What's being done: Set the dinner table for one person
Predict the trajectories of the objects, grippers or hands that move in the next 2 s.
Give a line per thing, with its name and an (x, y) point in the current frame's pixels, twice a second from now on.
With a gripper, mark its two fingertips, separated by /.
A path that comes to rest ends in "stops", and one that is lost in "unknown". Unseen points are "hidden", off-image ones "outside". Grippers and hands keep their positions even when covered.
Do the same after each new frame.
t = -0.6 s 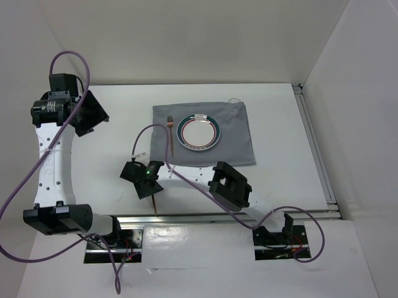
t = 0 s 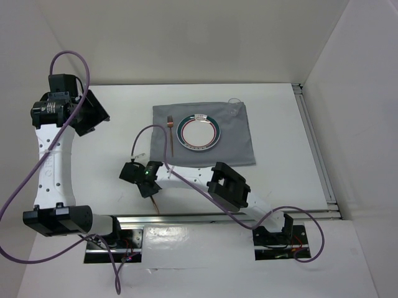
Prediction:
copper knife: (150, 194) (150, 172) (223, 137) (235, 137) (236, 136)
robot's left gripper: (93, 128)/(108, 118) (92, 124)/(106, 114) (98, 127)/(111, 118) (102, 126)/(115, 118) (103, 127)/(116, 118)
robot's right gripper: (150, 194)/(150, 193) (150, 169)/(150, 169) (226, 133)/(226, 133) (240, 137)/(240, 137) (236, 138)/(236, 138)

